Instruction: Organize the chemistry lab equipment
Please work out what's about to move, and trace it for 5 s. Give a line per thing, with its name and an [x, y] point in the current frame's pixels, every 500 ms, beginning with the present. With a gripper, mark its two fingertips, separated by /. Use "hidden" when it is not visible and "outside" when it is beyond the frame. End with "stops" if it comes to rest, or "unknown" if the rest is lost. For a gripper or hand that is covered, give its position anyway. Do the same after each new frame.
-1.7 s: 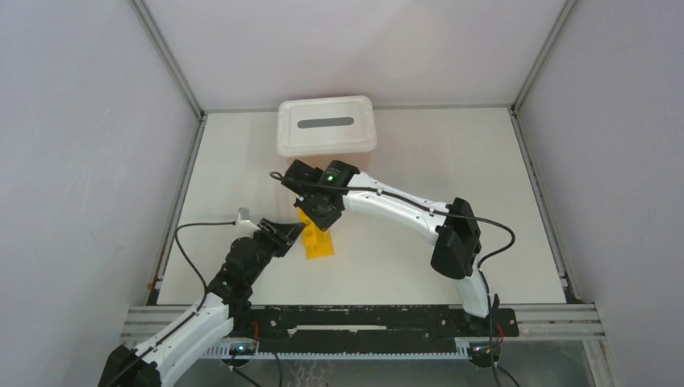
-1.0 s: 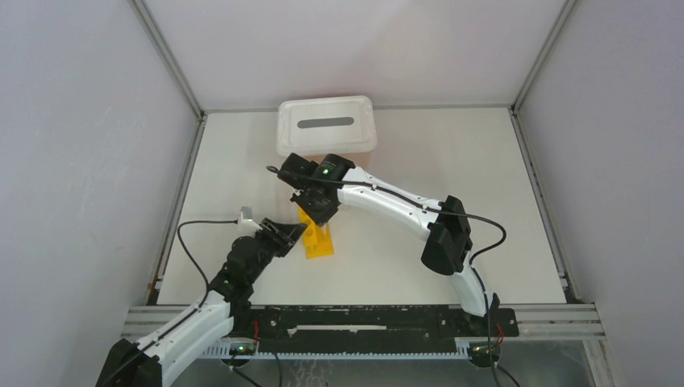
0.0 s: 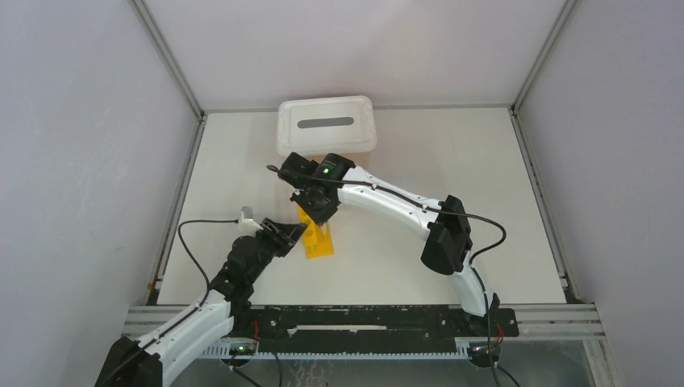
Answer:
robot's right gripper: [323, 221]/[324, 220] [319, 220]/[321, 218] [319, 220]/[321, 218] [320, 221]/[321, 220] [320, 221]/[322, 220] [321, 222]/[323, 221] [327, 228]/[328, 227] [336, 237]/[338, 236] [339, 236]/[340, 235] [339, 234]/[341, 232] [340, 239]/[341, 238]

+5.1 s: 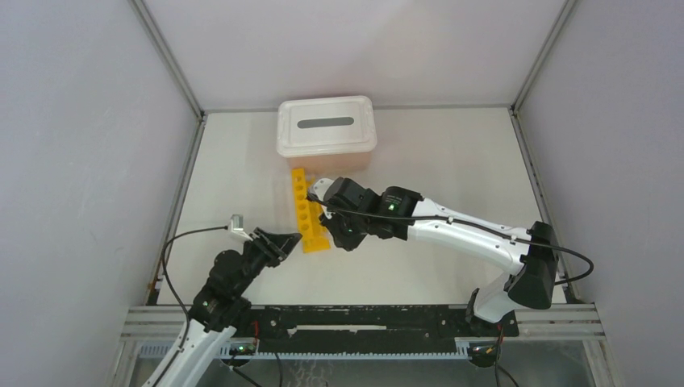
robot's left gripper: [294, 237]/[299, 234] [300, 232]/[304, 230] [311, 239]/[316, 238] [313, 236]/[317, 235] [313, 233]/[317, 232] [313, 233]/[318, 231] [313, 233]/[317, 232] [291, 233]/[298, 228] stops
robot's right gripper: [338, 242]/[340, 240] [333, 251]/[334, 249] [328, 251]/[329, 249] [326, 243]/[328, 241] [326, 238]/[327, 237] [325, 234]/[326, 233] [323, 227]/[324, 226] [318, 216]/[319, 214] [321, 206]/[322, 204] [325, 213]/[327, 211] [323, 215]/[325, 214]

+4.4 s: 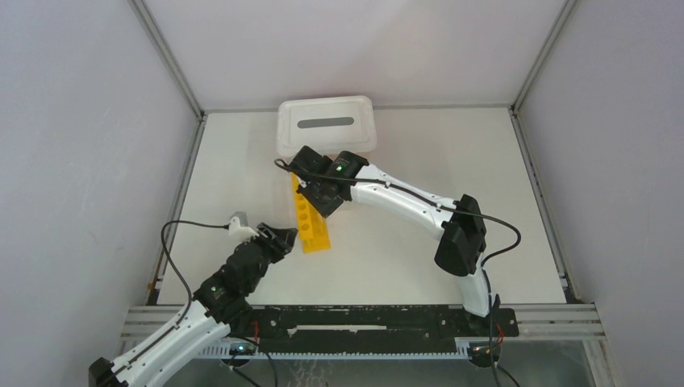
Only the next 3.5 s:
robot's right gripper: [325, 212]/[327, 211] [324, 215]/[325, 214] [321, 215]/[322, 214] [320, 218]/[321, 216] [319, 217]/[321, 216] [321, 219]/[322, 217] [316, 220]/[325, 212] [348, 203]/[360, 197]

